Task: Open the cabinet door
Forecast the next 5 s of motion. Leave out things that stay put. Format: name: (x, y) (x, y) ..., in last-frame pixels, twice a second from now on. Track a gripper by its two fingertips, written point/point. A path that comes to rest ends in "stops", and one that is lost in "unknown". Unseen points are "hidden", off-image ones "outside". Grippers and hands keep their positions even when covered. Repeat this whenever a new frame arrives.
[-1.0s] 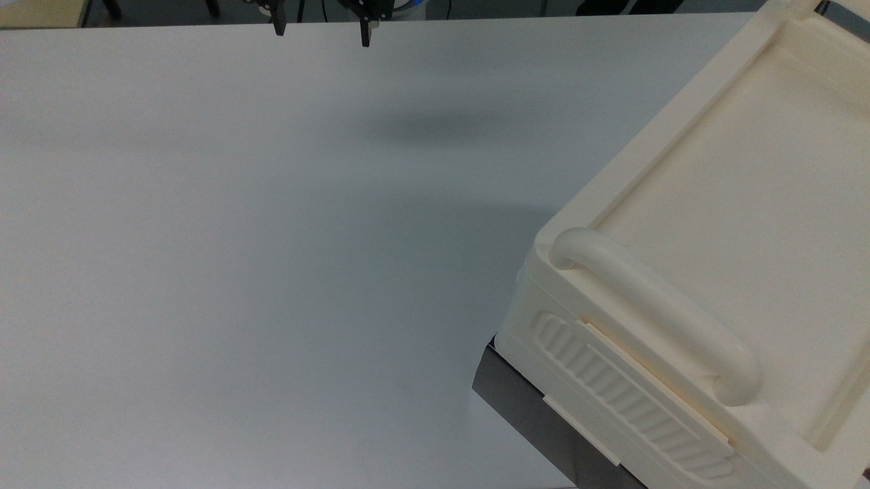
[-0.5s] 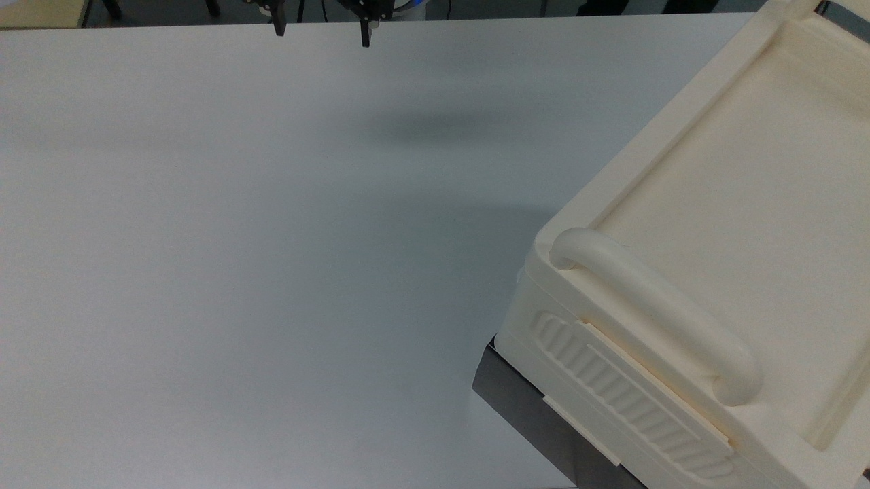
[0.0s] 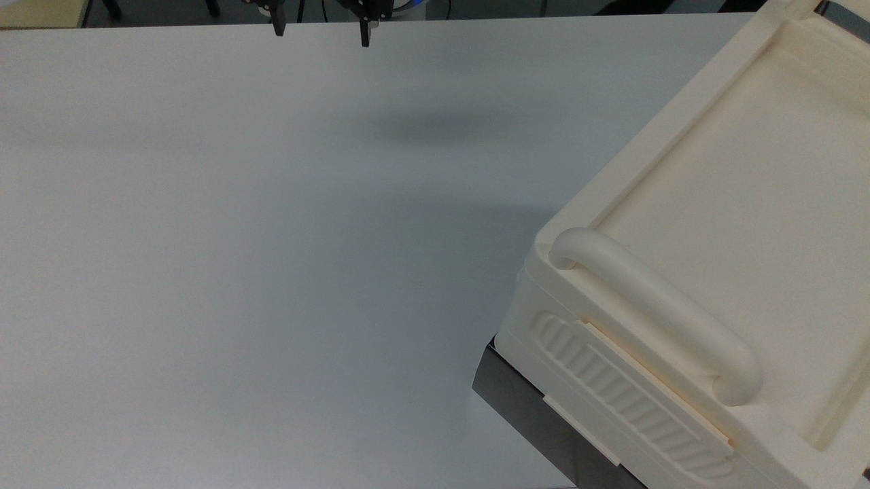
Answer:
gripper: (286, 31)/(364, 40) (333, 55)/(413, 54) (499, 89)/(571, 64) (590, 109)/(649, 73) (647, 121)/(686, 94) (672, 113)/(684, 104) (664, 104)/(672, 98) (540, 59)/(578, 36) outside outside (674, 53)/(732, 5)

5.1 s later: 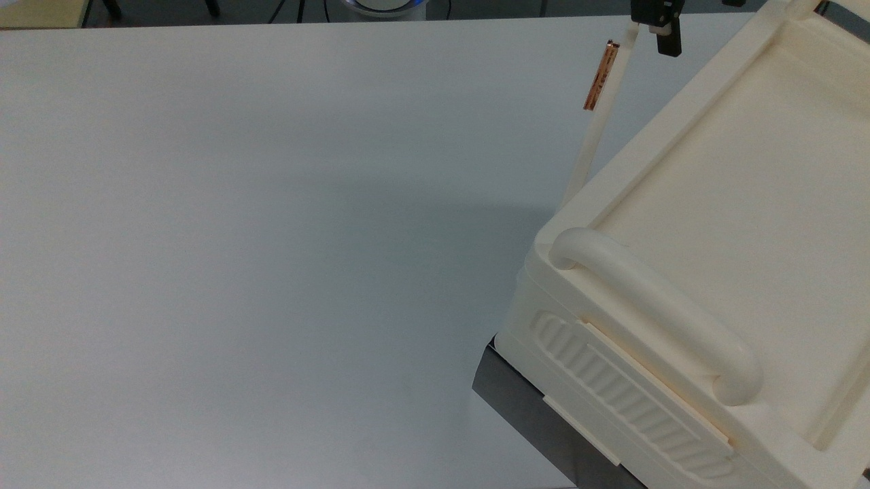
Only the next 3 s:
cream cabinet door with copper handle: (583, 152) (515, 161) (406, 225) (454, 175) (469, 165) stops
gripper: (673, 54)/(731, 6) (529, 79)/(601, 41) (454, 61)/(527, 29) (391, 68)/(467, 50) (372, 76)/(448, 60) (317, 72)/(395, 64) (291, 62)/(370, 60)

